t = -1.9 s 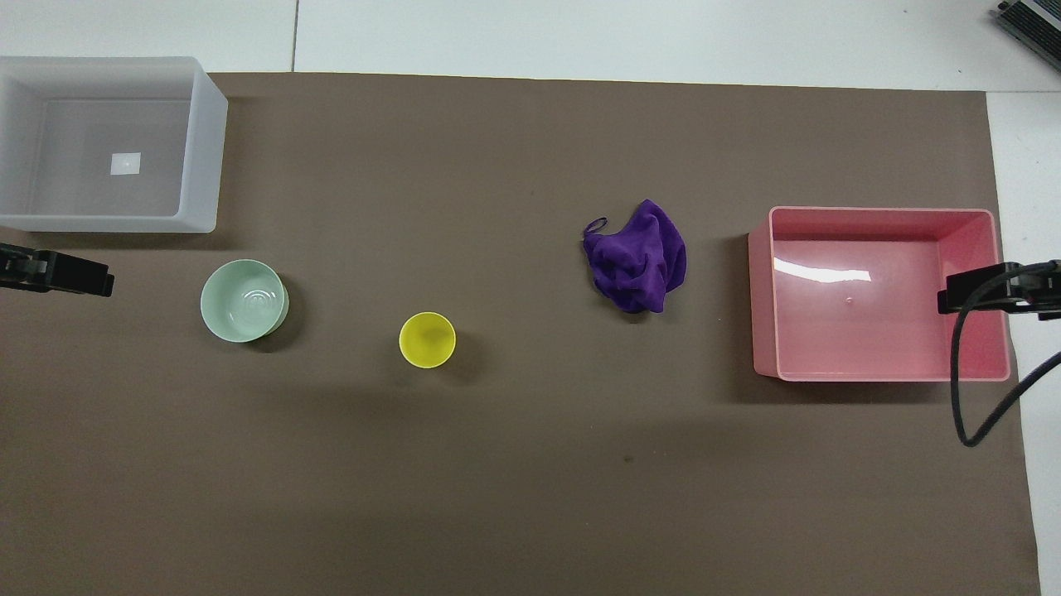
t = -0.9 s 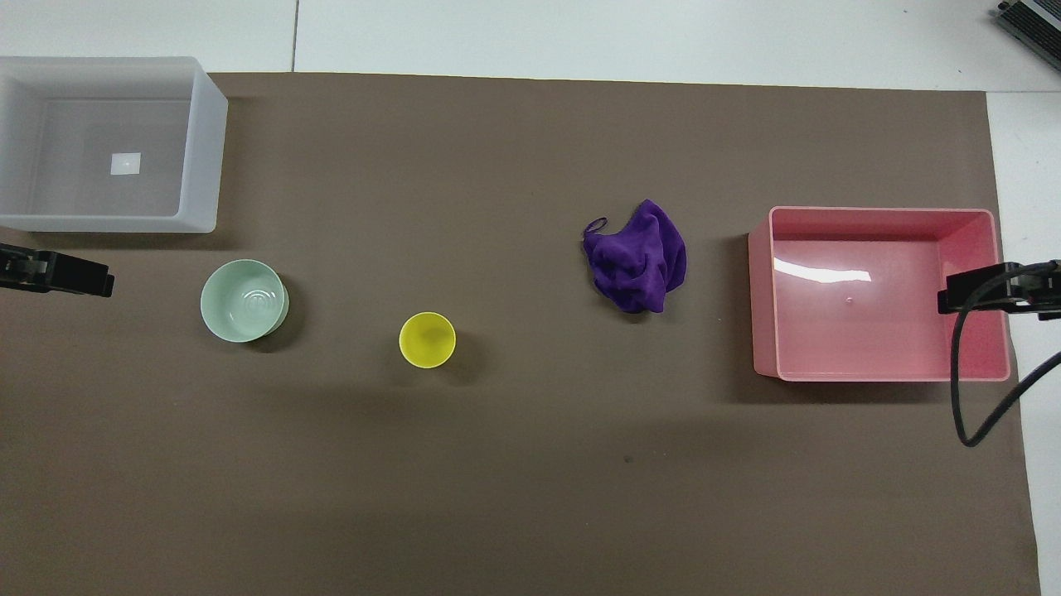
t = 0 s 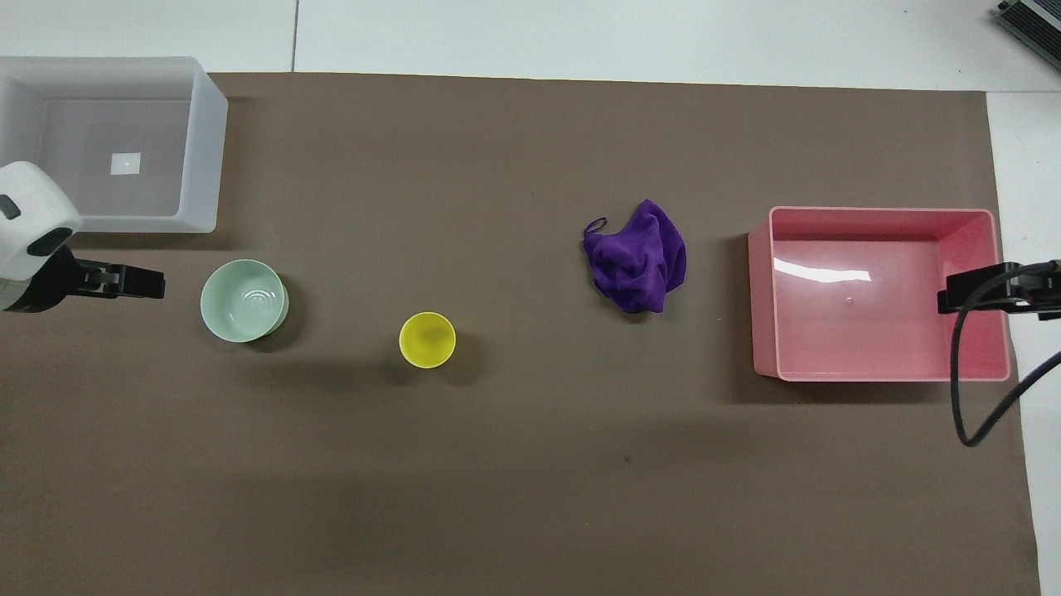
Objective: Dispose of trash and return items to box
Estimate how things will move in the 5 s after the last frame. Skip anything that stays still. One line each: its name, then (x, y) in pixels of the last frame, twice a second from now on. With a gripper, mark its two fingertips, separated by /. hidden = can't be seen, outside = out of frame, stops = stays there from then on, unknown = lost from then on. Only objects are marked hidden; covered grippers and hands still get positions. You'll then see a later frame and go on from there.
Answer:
pale green bowl: (244, 301) (244, 301) (247, 300) (248, 297) (203, 255) (145, 178) (109, 136) (103, 134) (114, 151) stops
purple cloth: (637, 258) (637, 258) (637, 258) (637, 258) (637, 258) (637, 258) (637, 258) (637, 258) (637, 258) (640, 258) (720, 263)
robot's left gripper: (156, 286)/(76, 281) (214, 293)/(147, 294) (241, 302)/(184, 303) (222, 302)/(218, 302) (163, 264)/(161, 264) (94, 178)/(92, 178) (53, 128)/(51, 128) (64, 141)/(62, 142) (91, 140)/(50, 149) (103, 140)/(30, 149) (217, 243)/(145, 244)
robot's right gripper: (1040, 309)/(946, 303) (1040, 309)/(946, 303) (1040, 309)/(946, 303) (1040, 309)/(946, 303) (1040, 309)/(946, 303) (1015, 288)/(924, 284) (831, 242)/(757, 243) (679, 243)/(619, 248) (658, 264)/(602, 271) (649, 270)/(635, 272) (726, 259)/(721, 259)

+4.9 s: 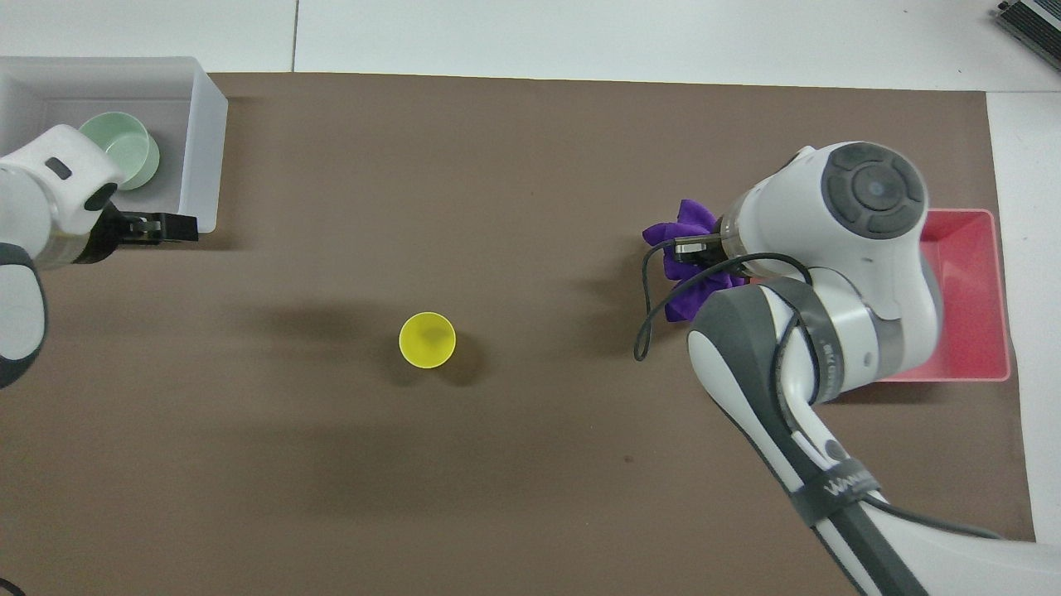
yellow cup: (428, 339) (428, 339) (428, 339) (424, 346) (383, 298) (224, 209) (114, 158) (73, 137) (108, 159) stops
purple cloth: (700, 263) (839, 265) (895, 278) (865, 310) (850, 306) stops
robot's left gripper: (194, 232)/(122, 234) (357, 296)/(290, 292) (430, 342)/(372, 341) (407, 345)/(399, 345) (361, 298)/(359, 299) (199, 211)/(197, 211) (77, 153)/(74, 154) (45, 141)/(42, 142) (80, 163)/(77, 164) (111, 148)/(59, 158) (158, 161)/(84, 162)
robot's right gripper: (710, 259)/(705, 259) (858, 261)/(852, 261) (911, 276)/(906, 277) (880, 311)/(875, 311) (879, 304)/(849, 307) (912, 280)/(847, 282) (910, 274)/(838, 271) (1002, 270)/(913, 266) (1031, 289)/(937, 285) (1039, 293)/(945, 290) (1039, 294)/(946, 291)

